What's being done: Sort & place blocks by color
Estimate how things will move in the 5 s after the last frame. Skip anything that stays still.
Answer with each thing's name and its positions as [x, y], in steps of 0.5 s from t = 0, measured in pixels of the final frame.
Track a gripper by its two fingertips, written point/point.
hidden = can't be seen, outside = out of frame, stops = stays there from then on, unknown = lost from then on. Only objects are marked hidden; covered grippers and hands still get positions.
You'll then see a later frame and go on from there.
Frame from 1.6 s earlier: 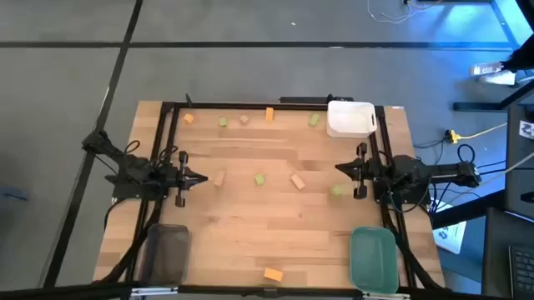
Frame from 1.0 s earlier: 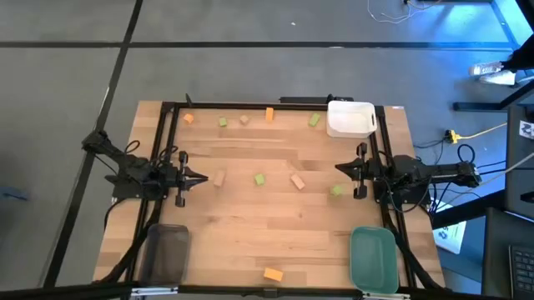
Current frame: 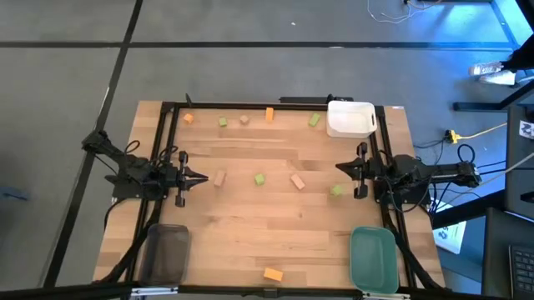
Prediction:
robot's left gripper: [209, 178]/[209, 180] [209, 179]/[209, 179] [209, 179]/[209, 180] [209, 179]/[209, 179] [209, 179]/[209, 179] [209, 179]/[209, 180] [209, 179]/[209, 179] [209, 178]/[209, 180] [209, 179]/[209, 179] [209, 178]/[209, 179] [205, 168]/[205, 169]
robot's right gripper: [336, 165]/[336, 164] [348, 147]/[348, 147] [337, 146]/[337, 146] [337, 157]/[339, 155] [323, 157]/[331, 149] [307, 168]/[314, 159] [294, 176]/[301, 168] [293, 180]/[300, 172] [293, 180]/[300, 173] stops

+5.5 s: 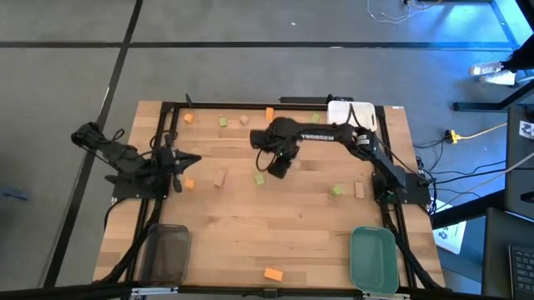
tan wooden block: [295, 163] hidden [325, 99] [335, 108] [345, 118] hidden hidden hidden hidden [340, 123] [340, 123]
robot's left gripper: [202, 157]/[202, 158] [205, 151]/[205, 152] [210, 146]/[210, 146] [210, 134]/[211, 135] [210, 132]/[210, 132] [210, 133]/[211, 134] [213, 137]/[213, 137] [218, 154]/[218, 155] [212, 160]/[212, 160] stops
robot's right gripper: [289, 162]/[292, 157] [296, 126]/[302, 122] [321, 99]/[327, 96] [337, 108]/[342, 106] [342, 118]/[347, 115] [340, 119]/[346, 115] [329, 102]/[335, 97] [324, 147]/[325, 139] [303, 167]/[302, 158] [270, 172]/[269, 164] [263, 176]/[262, 168]

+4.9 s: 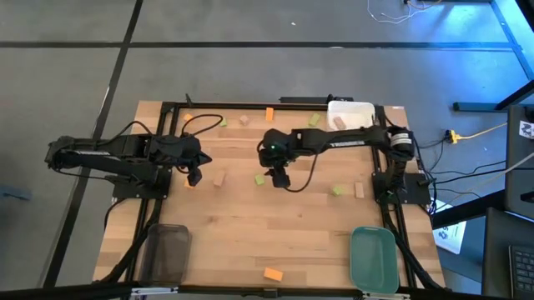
green cube: [259, 179] [259, 179] [259, 179] [259, 179] [259, 179] [259, 181] [260, 178] hidden [343, 228] [376, 257] [372, 254]
robot's right gripper: [264, 175]/[263, 167] [261, 174]/[261, 170] [261, 175]/[260, 168] [261, 183]/[259, 173] [259, 185]/[256, 175] [260, 186]/[257, 177] [261, 184]/[260, 178] [290, 187]/[291, 180] [337, 234]/[340, 226] [372, 261]/[376, 254] [369, 259]/[371, 252]

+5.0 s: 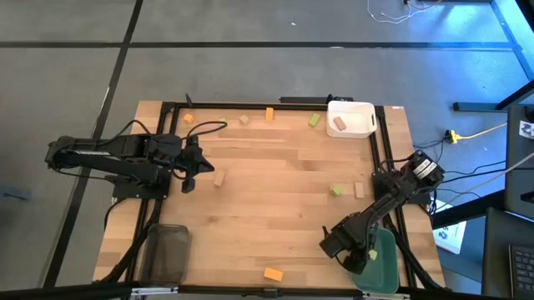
green cube: [372, 254] hidden [360, 254] stops
green cube: [336, 190] [336, 190] [336, 190] [336, 190] [336, 190] [336, 190] [336, 190] [336, 190] [336, 190] [336, 190] [342, 200]
robot's left gripper: [215, 169]/[215, 170] [215, 169]/[215, 169] [215, 166]/[215, 167] [215, 159]/[215, 160] [214, 152]/[214, 153] [214, 152]/[214, 152] [214, 154]/[214, 154] stops
robot's right gripper: [369, 259]/[371, 252] [370, 268]/[374, 254] [353, 251]/[357, 236] [317, 200]/[325, 186] [307, 171]/[317, 161] [324, 181]/[334, 172] [330, 192]/[339, 183] [331, 194]/[339, 185] [331, 195]/[339, 187] stops

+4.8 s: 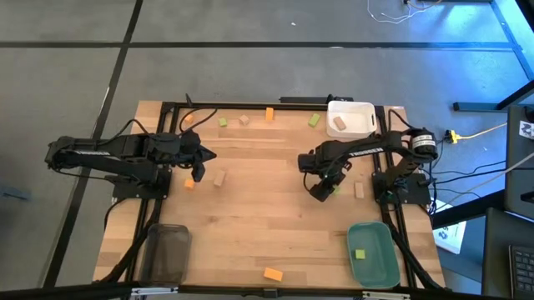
green cube: [335, 189] [353, 216] [366, 234] [368, 239] [371, 244] stops
robot's left gripper: [217, 155]/[217, 155] [217, 166]/[217, 166] [217, 168]/[217, 168] [217, 168]/[217, 168] [219, 167]/[219, 167] [219, 166]/[219, 166] [219, 164]/[219, 164] [220, 161]/[220, 161] stops
robot's right gripper: [330, 193]/[334, 188] [342, 209]/[346, 203] [362, 241]/[367, 235] [366, 244]/[372, 238] [364, 246]/[373, 237] [361, 232]/[370, 223] [355, 199]/[365, 193] [354, 192]/[365, 188] [353, 190]/[364, 188] [350, 190]/[361, 189] [348, 188]/[359, 186]

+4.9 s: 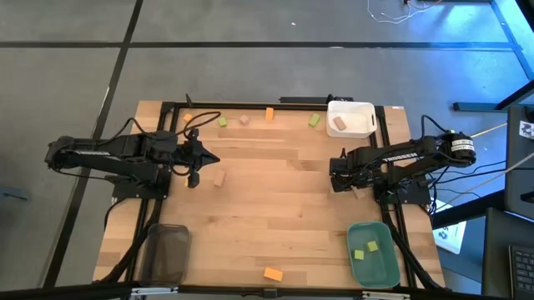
tan wooden block: [358, 192] [360, 181] [360, 174] hidden hidden hidden [347, 119] hidden hidden hidden hidden
robot's left gripper: [220, 159]/[220, 160] [220, 159]/[220, 160] [220, 159]/[220, 160] [220, 159]/[220, 160] [220, 158]/[220, 158] [220, 154]/[220, 154] [219, 151]/[219, 151] [211, 144]/[211, 144] [205, 167]/[205, 167] [206, 167]/[207, 168] [210, 168]/[216, 169]
robot's right gripper: [349, 188]/[359, 187] [349, 188]/[355, 187] [333, 167]/[339, 166] [337, 127]/[343, 125] [344, 110]/[350, 108] [341, 116]/[349, 113] [330, 113]/[338, 110] [308, 118]/[313, 111] [294, 145]/[295, 135] stops

